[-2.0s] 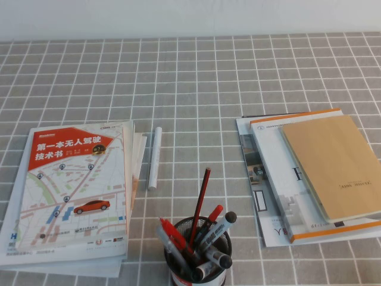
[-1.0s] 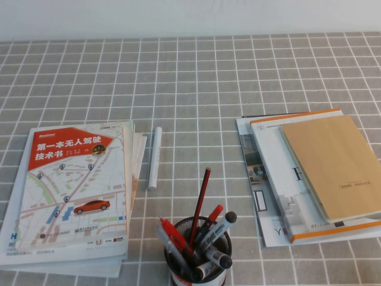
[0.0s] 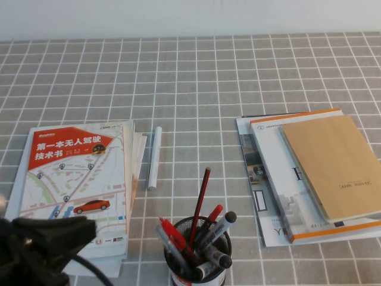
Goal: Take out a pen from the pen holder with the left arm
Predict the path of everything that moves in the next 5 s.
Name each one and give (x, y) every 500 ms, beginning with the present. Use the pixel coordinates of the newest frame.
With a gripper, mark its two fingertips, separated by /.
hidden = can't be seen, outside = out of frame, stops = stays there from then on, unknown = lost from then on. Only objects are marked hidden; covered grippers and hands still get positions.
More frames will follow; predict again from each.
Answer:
gray pen: (176, 252) (176, 252) (176, 252) (176, 252) (176, 252) (180, 251) (186, 249) (186, 239) (141, 226) (112, 196) (121, 172)
black robot gripper: (95, 229)/(85, 219) (132, 221)/(111, 205) (147, 225)/(126, 211) (161, 230)/(140, 218) (170, 231)/(151, 223) (171, 231)/(163, 225) (175, 229)/(171, 225) (166, 213)/(162, 208) (127, 195)/(123, 190) (109, 170)/(105, 165) (123, 147)/(118, 143)

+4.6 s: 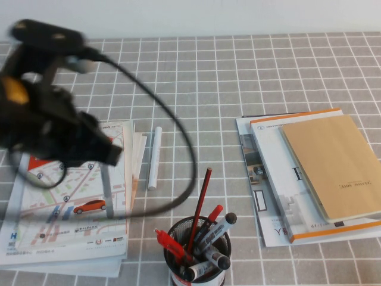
gray pen: (107, 186) (126, 167) (146, 148) (158, 141) (157, 151) (156, 161) (156, 166) (157, 162) stops
white marker: (155, 159) (155, 159) (155, 159) (154, 158) (151, 158) (148, 158) stops
black robot gripper: (106, 162)/(102, 157) (129, 142)/(124, 138) (151, 122)/(146, 119) (166, 114)/(160, 112) (167, 125)/(161, 123) (169, 135)/(163, 133) (170, 140)/(163, 138) (171, 137)/(162, 135) (168, 118)/(151, 116) (138, 112)/(127, 109) (95, 185)/(85, 179)

